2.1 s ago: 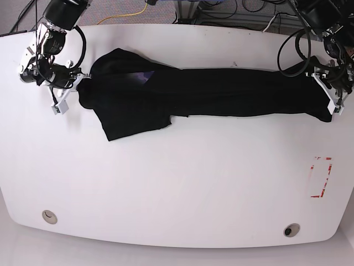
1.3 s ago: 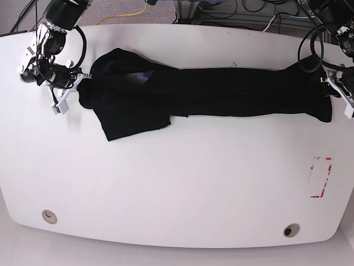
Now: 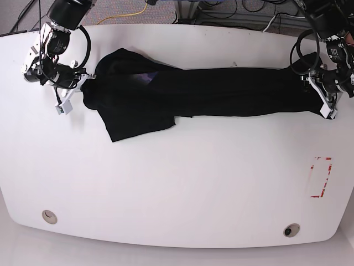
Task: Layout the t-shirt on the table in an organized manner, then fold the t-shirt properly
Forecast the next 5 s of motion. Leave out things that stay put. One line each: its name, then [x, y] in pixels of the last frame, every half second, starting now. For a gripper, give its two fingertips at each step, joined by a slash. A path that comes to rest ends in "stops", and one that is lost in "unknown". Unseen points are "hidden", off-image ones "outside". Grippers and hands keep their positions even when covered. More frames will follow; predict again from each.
black t-shirt: [197, 93] [197, 94] [199, 93] [201, 96] [203, 101] [188, 140] [178, 172] [171, 207] [171, 218] [170, 224] [169, 222]
robot's left gripper: [307, 93]/[299, 91] [308, 99]/[307, 99] [314, 115]/[314, 115] [320, 112]/[320, 111] [329, 134]/[328, 134] [330, 199]/[329, 199] [338, 256]/[338, 256] outside outside outside outside
robot's right gripper: [94, 91]/[93, 91] [94, 91]/[93, 91] [94, 91]/[93, 91] [94, 91]/[93, 91] [84, 113]/[83, 113] [51, 163]/[51, 163] [35, 220]/[34, 221] outside outside stops

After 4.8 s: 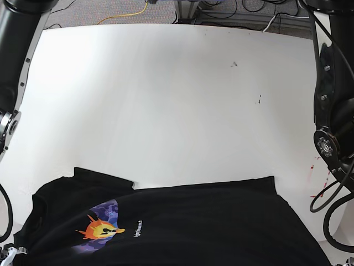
black t-shirt: [170, 224] [168, 221] [162, 217] [158, 214] [166, 214] [161, 217] [156, 207] [162, 188] [172, 162] [179, 139] [183, 125]
robot's left gripper: outside outside outside outside outside outside outside [297, 246]/[296, 246] [297, 189]/[296, 189] [320, 145]/[319, 145] [330, 124]/[330, 124]
robot's right gripper: outside outside outside outside outside outside outside [47, 240]/[47, 240] [53, 191]/[52, 191] [61, 140]/[60, 140] [69, 111]/[68, 111]

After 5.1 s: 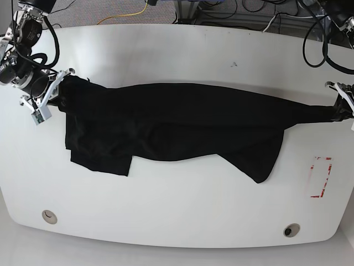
black t-shirt: [184, 123] [188, 112] [190, 108] [194, 101] [192, 95] [193, 93] [194, 90] [196, 86] stops
robot's left gripper: [332, 122]/[332, 122] [339, 107]/[338, 107] [343, 96]/[342, 95] [349, 91]/[348, 90] [348, 89]/[347, 89] [346, 83]/[346, 83] [346, 76]/[345, 76] outside/[346, 76] outside outside outside
robot's right gripper: [69, 107]/[69, 107] [73, 90]/[73, 90] [77, 79]/[77, 79] [78, 67]/[78, 67] [81, 54]/[81, 54] [78, 54]/[77, 54] [82, 49]/[69, 56] [89, 47]/[71, 59] [89, 50]/[72, 63] [93, 40]/[77, 53] [75, 62]/[58, 73]

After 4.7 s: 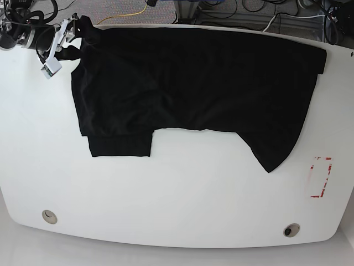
black t-shirt: [195, 85] [195, 85] [195, 85] [195, 85] [195, 85] [195, 85] [195, 85] [187, 88] stops
robot's left gripper: outside outside/[348, 101] [341, 121]/[331, 117] [341, 141]/[330, 139] [332, 152]/[321, 148] [330, 143]/[319, 139] [328, 137]/[317, 134] [317, 136]/[306, 133] [308, 156]/[294, 155] [287, 162]/[274, 162] [274, 164]/[261, 165]
robot's right gripper: [97, 44]/[82, 57] [72, 77]/[53, 87] [82, 100]/[63, 104] [79, 128]/[62, 128] [87, 127]/[72, 126] [104, 129]/[88, 130] [96, 128]/[94, 129] [79, 133]/[78, 134] [79, 131]/[77, 131] [81, 128]/[79, 128] [81, 128]/[79, 128]

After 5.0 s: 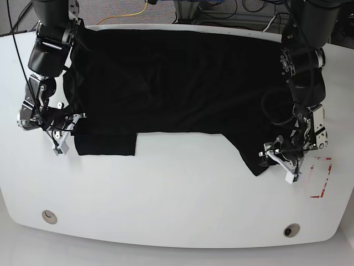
black t-shirt: [186, 88] [187, 89] [188, 91] [189, 93] [190, 96] [190, 97] [190, 97] [190, 97] [190, 97] [190, 97] [189, 101]
robot's left gripper: [274, 164]/[261, 165] [268, 161]/[268, 162] [292, 160]/[292, 160] [298, 154]/[298, 154] stops
robot's right gripper: [81, 128]/[79, 128] [81, 128]/[79, 128] [80, 128]/[79, 129] [81, 132]/[79, 132] [83, 141]/[75, 142] [90, 147]/[65, 150] [98, 168]/[76, 166] [99, 162]/[77, 159] [109, 161]/[87, 159] [107, 161]/[95, 159] [99, 166]/[99, 165]

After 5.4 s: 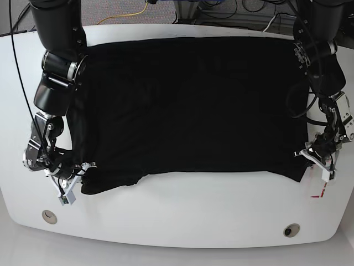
black t-shirt: [188, 109] [188, 110] [188, 111] [188, 111] [189, 103] [190, 95] [194, 90] [198, 85] [198, 82] stops
robot's left gripper: [305, 166]/[305, 166] [306, 170]/[306, 170] [306, 169]/[306, 170] [306, 169]/[306, 169] [301, 157]/[301, 157] [309, 141]/[309, 141] [315, 122]/[315, 122] [315, 110]/[314, 110] [331, 100]/[321, 96] [336, 89]/[326, 85] [343, 86]/[333, 81]
robot's right gripper: [89, 181]/[89, 181] [89, 174]/[89, 174] [90, 169]/[89, 169] [88, 174]/[87, 174] [79, 164]/[79, 165] [78, 141]/[77, 141] [83, 114]/[82, 114] [85, 103]/[85, 103] [86, 103]/[85, 103] [85, 102]/[85, 102] [93, 90]/[66, 102]

